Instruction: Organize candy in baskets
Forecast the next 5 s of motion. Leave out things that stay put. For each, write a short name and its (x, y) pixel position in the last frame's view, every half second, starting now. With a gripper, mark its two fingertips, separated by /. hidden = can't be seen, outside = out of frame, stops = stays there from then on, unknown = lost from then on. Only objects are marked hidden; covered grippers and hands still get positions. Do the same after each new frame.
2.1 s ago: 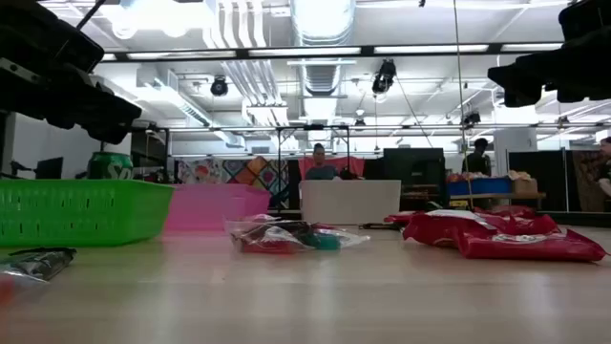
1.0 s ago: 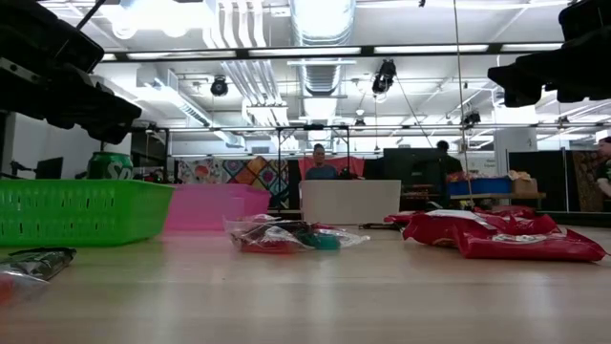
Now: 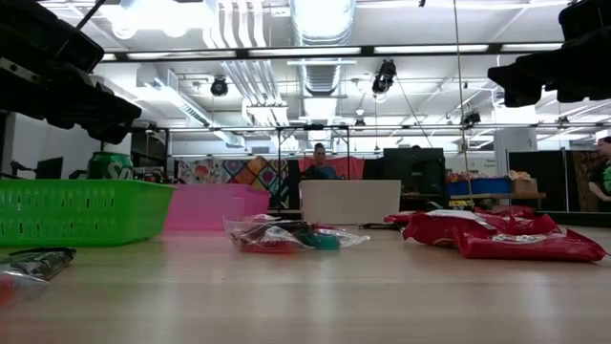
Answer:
robot's left gripper: (134, 113)/(134, 113) (134, 113)/(134, 113) (134, 113)/(134, 113) (134, 113)/(134, 113) outside outside (167, 4)/(167, 4) (177, 23)/(177, 23) stops
robot's right gripper: (517, 84)/(491, 91) (518, 84)/(491, 91) (518, 84)/(491, 91) (518, 84)/(491, 91) (514, 65)/(489, 77) (511, 33)/(489, 63) (469, 74)/(468, 97) (456, 112)/(465, 127) (420, 130)/(417, 125) (417, 184)/(408, 173) (421, 216)/(408, 205)

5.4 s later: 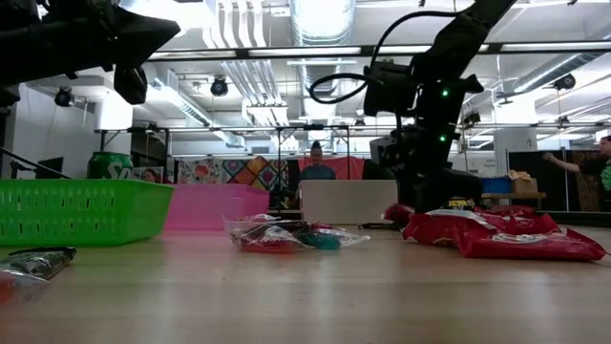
small red candy packet: (406, 216) (400, 209) (394, 201) (324, 140) (254, 116) (227, 148) hidden hidden hidden hidden hidden
robot's left gripper: (178, 25)/(178, 25) (180, 29)/(180, 29) (181, 31)/(181, 31) (179, 23)/(179, 23) (173, 8)/(173, 8) (172, 7)/(172, 7) (173, 8)/(173, 8) (194, 25)/(194, 25) (239, 60)/(239, 60) (254, 112)/(254, 112) (271, 167)/(269, 177)
robot's right gripper: (416, 230)/(404, 220) (414, 223)/(408, 219) (408, 209)/(408, 209) (331, 133)/(331, 133) (255, 133)/(255, 133) (234, 167)/(234, 167) (233, 155)/(240, 156) (279, 109)/(281, 112) (338, 75)/(336, 83) (383, 62)/(379, 74) (386, 66)/(382, 78)

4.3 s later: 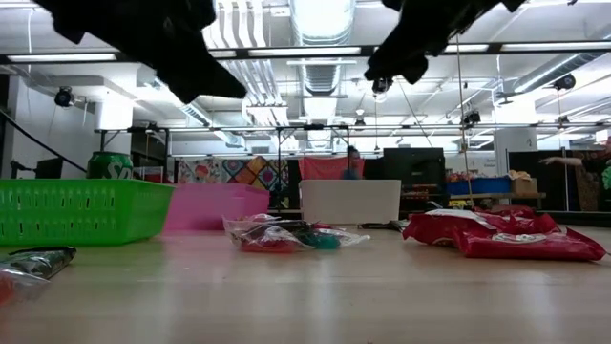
pink wrapped candy: (261, 220) (261, 220) (260, 220) (259, 220) (257, 221) (251, 221) (264, 217) (276, 221) (281, 222) (284, 221) (274, 205)
robot's left gripper: (245, 93)/(245, 93) (272, 143)/(271, 145) (271, 192)/(267, 204) (265, 206)/(263, 218) (262, 213)/(262, 222) (261, 225)/(261, 225) (277, 169)/(277, 169) (258, 132)/(257, 132) (274, 207)/(267, 214) (271, 222)/(267, 230) (263, 224)/(263, 224)
robot's right gripper: (373, 67)/(370, 77) (386, 63)/(382, 76) (386, 68)/(382, 80) (386, 69)/(382, 81) (386, 69)/(382, 81) (387, 70)/(382, 81) (388, 71)/(383, 82) (388, 69)/(383, 81) (392, 73)/(386, 85) (394, 79)/(389, 90) (395, 80)/(390, 92)

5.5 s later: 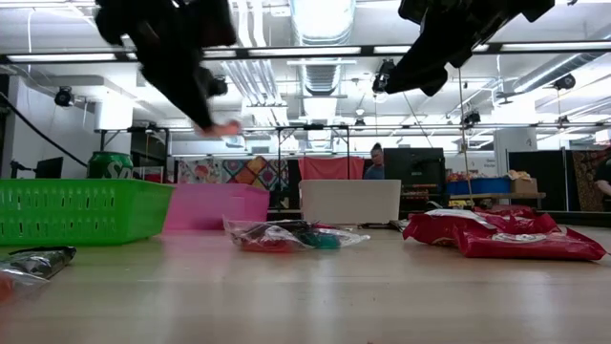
dark wrapped candy: (403, 226) (403, 226) (403, 226) (403, 226) (403, 226) (403, 226) (403, 226) (403, 226) (390, 206) (368, 173) (346, 140)
robot's left gripper: (198, 122)/(198, 122) (74, 158)/(74, 158) (63, 167)/(55, 165) (125, 132)/(116, 128) (175, 71)/(168, 66) (191, 88)/(190, 87) (193, 84)/(191, 83) (198, 82)/(197, 81) (205, 80)/(205, 78) (208, 77)/(210, 72) (216, 93)/(218, 88)
robot's right gripper: (391, 77)/(386, 89) (388, 74)/(383, 86) (385, 73)/(383, 87) (379, 115)/(384, 127) (403, 180)/(413, 182) (400, 184)/(419, 188) (394, 223)/(417, 224) (395, 231)/(414, 231) (399, 228)/(403, 228) (386, 185)/(387, 185) (346, 142)/(346, 142)

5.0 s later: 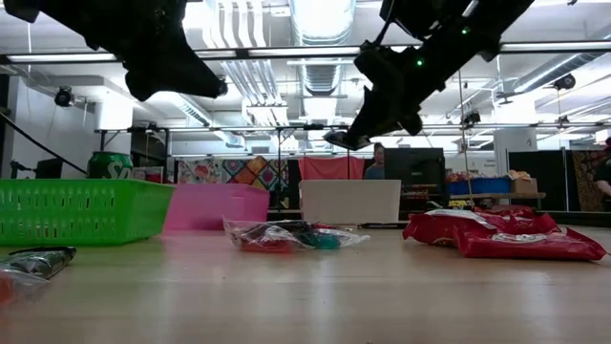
dark wrapped candy: (346, 140) (349, 132) (352, 124) (348, 131) (344, 140) hidden hidden hidden hidden hidden hidden
robot's left gripper: (216, 93)/(218, 88) (213, 86)/(214, 83) (192, 93)/(195, 89) (190, 107)/(194, 101) (190, 109)/(194, 104) (192, 113)/(196, 109) (210, 88)/(210, 80) (226, 103)/(226, 93) (254, 85)/(255, 76) (264, 64)/(265, 55) (263, 69)/(263, 61)
robot's right gripper: (346, 142)/(346, 142) (335, 127)/(335, 127) (352, 117)/(352, 117) (350, 119)/(350, 119) (345, 150)/(345, 150) (347, 173)/(351, 173) (351, 137)/(356, 146) (373, 122)/(374, 135) (457, 178)/(459, 183) (491, 190)/(497, 183) (485, 193)/(495, 186)

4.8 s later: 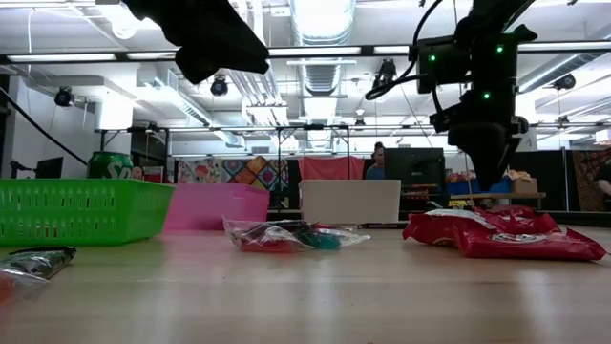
small red candy packet: (505, 214) (505, 214) (507, 212) (496, 204) (442, 162) (375, 85) (351, 73) (327, 61) (297, 75) (267, 90) (240, 122)
robot's left gripper: (263, 66)/(263, 58) (262, 70)/(263, 62) (262, 70)/(262, 62) (262, 70)/(262, 62) (269, 53)/(268, 44) (288, 42)/(289, 27) (318, 72)/(329, 57) (322, 65)/(328, 57) (324, 61)/(324, 60) (274, 77)/(274, 77) (234, 124)/(234, 124)
robot's right gripper: (487, 191)/(496, 184) (476, 209)/(487, 201) (474, 228)/(482, 221) (473, 215)/(473, 215) (407, 144)/(407, 144) (362, 51)/(362, 52) (323, 20)/(322, 21) (310, 22)/(310, 22) (312, 18)/(309, 29) (321, 58)/(321, 80) (340, 116)/(347, 124)

